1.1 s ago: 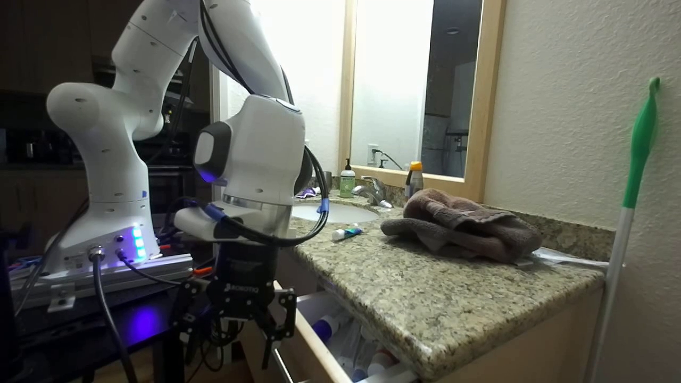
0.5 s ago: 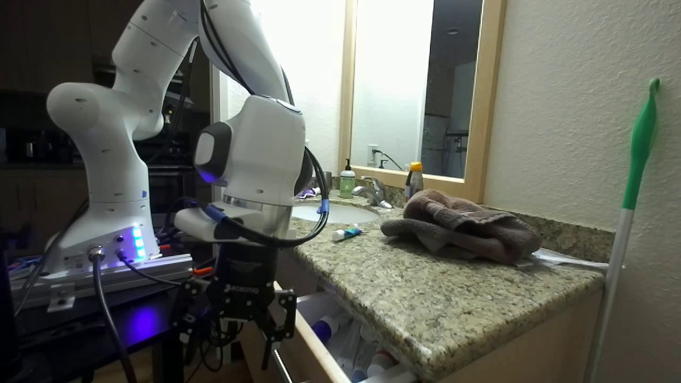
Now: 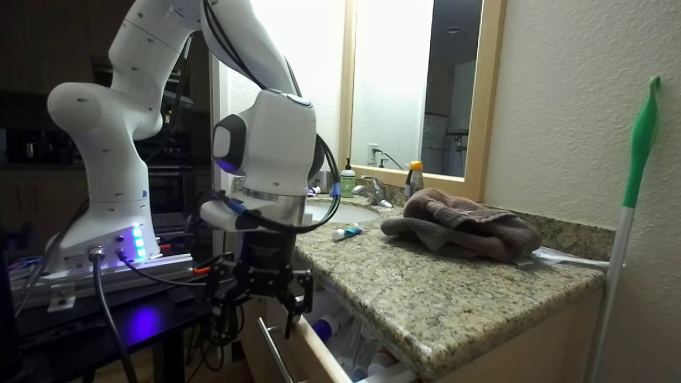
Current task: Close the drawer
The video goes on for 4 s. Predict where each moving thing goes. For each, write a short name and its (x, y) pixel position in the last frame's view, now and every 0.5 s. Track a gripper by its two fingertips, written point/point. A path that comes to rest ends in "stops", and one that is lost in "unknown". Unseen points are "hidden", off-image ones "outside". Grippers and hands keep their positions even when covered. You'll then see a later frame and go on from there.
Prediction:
wooden drawer with metal handle: (323, 343) (331, 343) (336, 343) (339, 342) (346, 341) (351, 341) stops
gripper: (222, 334)/(282, 338) (246, 276)/(299, 279) (245, 284)/(298, 288) (245, 322)/(299, 331) (263, 314)/(311, 323) (262, 315)/(309, 327) (226, 337)/(282, 350) (244, 340)/(293, 354) (280, 337)/(322, 348)

